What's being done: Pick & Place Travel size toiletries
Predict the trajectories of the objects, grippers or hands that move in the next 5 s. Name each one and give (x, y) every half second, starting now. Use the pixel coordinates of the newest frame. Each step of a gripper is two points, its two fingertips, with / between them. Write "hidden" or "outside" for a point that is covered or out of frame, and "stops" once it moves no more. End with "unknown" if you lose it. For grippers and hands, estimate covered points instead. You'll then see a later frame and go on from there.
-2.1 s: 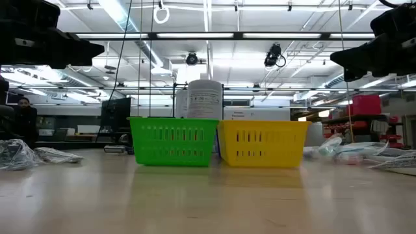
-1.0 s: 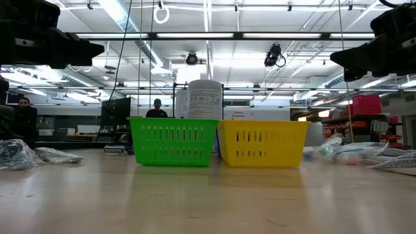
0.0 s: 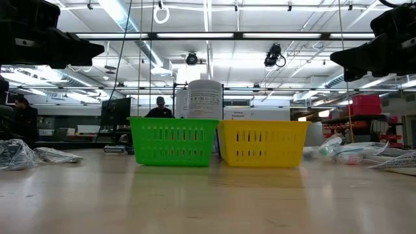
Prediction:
robot's left gripper: (102, 49)/(101, 49) (102, 49)/(101, 49) (102, 48)/(101, 48) (93, 17)/(92, 17) outside outside outside outside outside (171, 1)/outside (161, 50)/(161, 49)

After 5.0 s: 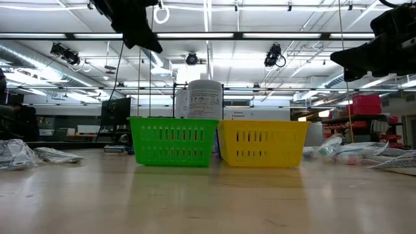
robot's left gripper: (160, 51)/(160, 50) (150, 66)/(150, 65) (141, 79)/(141, 78) (138, 100)/(139, 100) (124, 108)/(129, 107) (117, 121)/(131, 123) (114, 135)/(130, 136) (112, 144)/(129, 144) (118, 144)/(135, 143) (115, 152)/(133, 150) (107, 152)/(122, 152)

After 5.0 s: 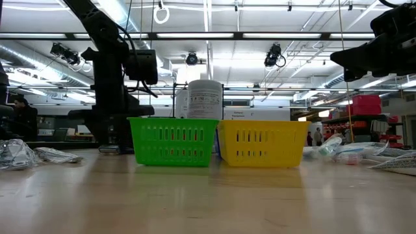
dark blue razor with clear cap: (116, 150) (114, 150) (113, 150) (111, 149) (111, 149) (109, 143) (117, 120) (140, 100) (164, 82) (180, 76) (187, 85)
robot's left gripper: (107, 152)/(122, 152) (105, 153)/(117, 153) (103, 153)/(112, 153) (105, 153)/(110, 153) (105, 153)/(109, 153) (97, 148)/(101, 148) (110, 122)/(113, 122) (135, 104)/(137, 103) (163, 82)/(165, 80) (176, 76)/(179, 73) (186, 91)/(189, 89)

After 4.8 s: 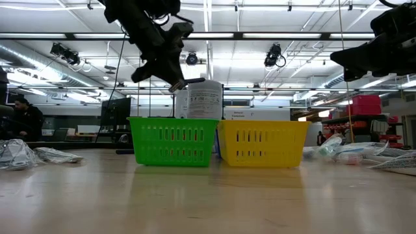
dark blue razor with clear cap: (186, 83) (189, 86) (187, 96) (183, 106) (180, 115) hidden hidden hidden hidden hidden hidden
robot's left gripper: (183, 87)/(185, 86) (186, 92)/(189, 90) (183, 112)/(186, 110) (181, 118)/(185, 116) (181, 118)/(185, 116) (181, 118)/(185, 115) (161, 103)/(165, 101) (144, 107)/(151, 105) (134, 111)/(146, 108) (133, 113)/(144, 112) (130, 125)/(141, 126)

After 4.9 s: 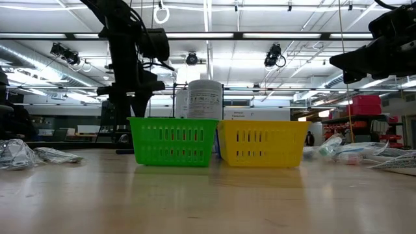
dark blue razor handle: (133, 151) (133, 151) (133, 151) (133, 151) (133, 151) (133, 149) (136, 134) (139, 119) (154, 109) (168, 109) (181, 109)
robot's left gripper: (130, 123)/(141, 124) (124, 140)/(135, 140) (129, 145)/(139, 146) (128, 152)/(138, 154) (132, 153)/(136, 153) (132, 153)/(135, 153) (128, 146)/(131, 147) (129, 123)/(131, 122) (156, 92)/(158, 91) (171, 94)/(174, 92) (179, 112)/(182, 111)

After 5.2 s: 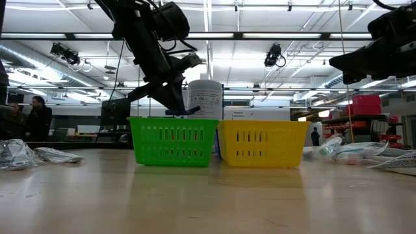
robot's left gripper: (180, 114)/(183, 112) (179, 114)/(183, 112) (175, 116)/(187, 110) (177, 115)/(186, 110) (180, 114)/(183, 112) (181, 106)/(182, 105) (188, 63)/(188, 62) (140, 67)/(140, 67) (104, 70)/(103, 70) (61, 99)/(60, 99) (53, 115)/(50, 114)

